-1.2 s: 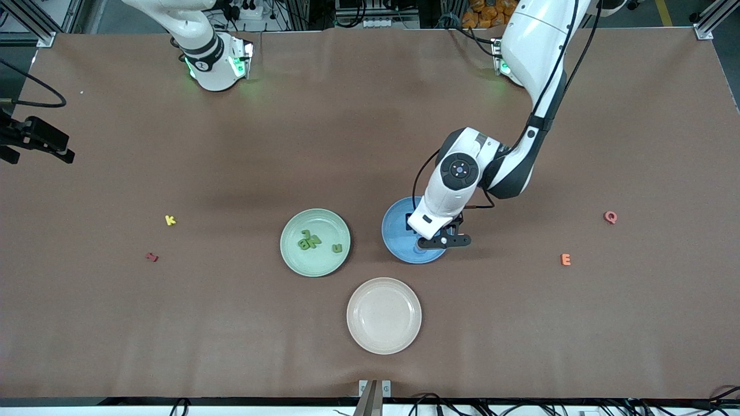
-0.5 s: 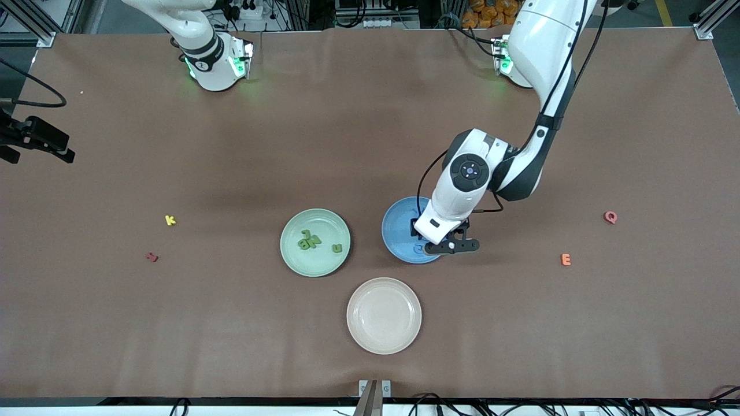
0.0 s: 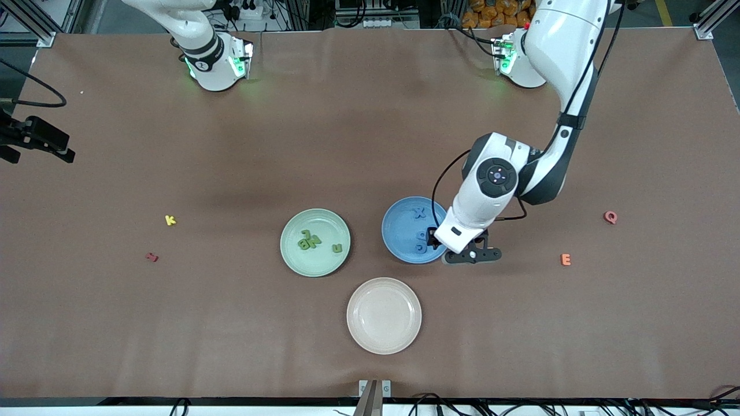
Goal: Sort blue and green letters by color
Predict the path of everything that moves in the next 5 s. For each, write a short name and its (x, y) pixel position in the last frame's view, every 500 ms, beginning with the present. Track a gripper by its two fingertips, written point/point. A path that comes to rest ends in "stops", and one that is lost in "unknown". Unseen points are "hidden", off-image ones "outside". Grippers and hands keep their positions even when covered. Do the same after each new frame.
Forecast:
robot's left gripper: (470, 261)/(497, 261) (516, 268)/(543, 267) (542, 270)/(570, 269) (578, 258)/(608, 257) (594, 237)/(627, 236) (614, 239)/(649, 238) (631, 206)/(668, 203) (641, 181)/(681, 178) (648, 176)/(688, 173) (653, 174)/(701, 171) (656, 175)/(705, 173)

